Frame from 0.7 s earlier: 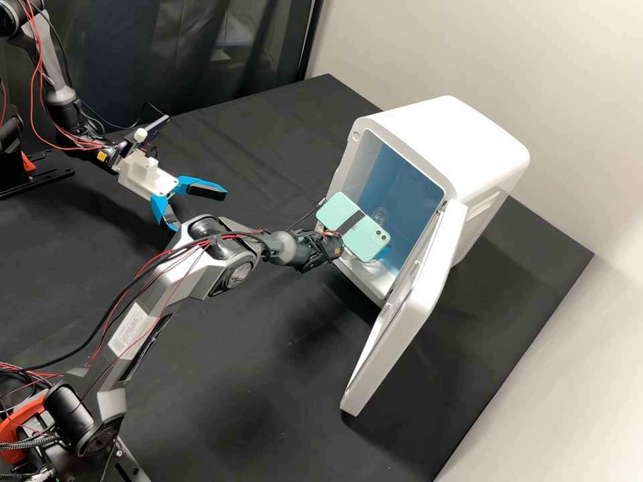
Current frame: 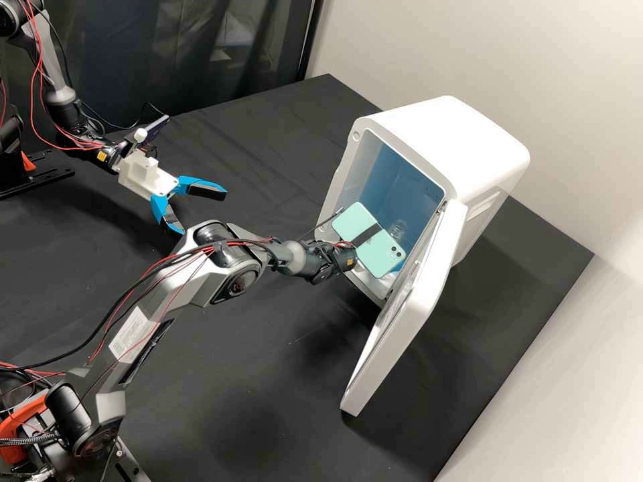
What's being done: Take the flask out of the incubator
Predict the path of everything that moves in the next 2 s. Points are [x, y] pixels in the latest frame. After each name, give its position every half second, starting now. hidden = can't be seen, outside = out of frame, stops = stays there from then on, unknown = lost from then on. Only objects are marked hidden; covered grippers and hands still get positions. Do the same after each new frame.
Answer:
clear flask: [387, 251] [393, 245] [395, 241] [379, 243] [366, 244]
robot's right gripper: [394, 265] [404, 255] [397, 251] [367, 261] [350, 281]

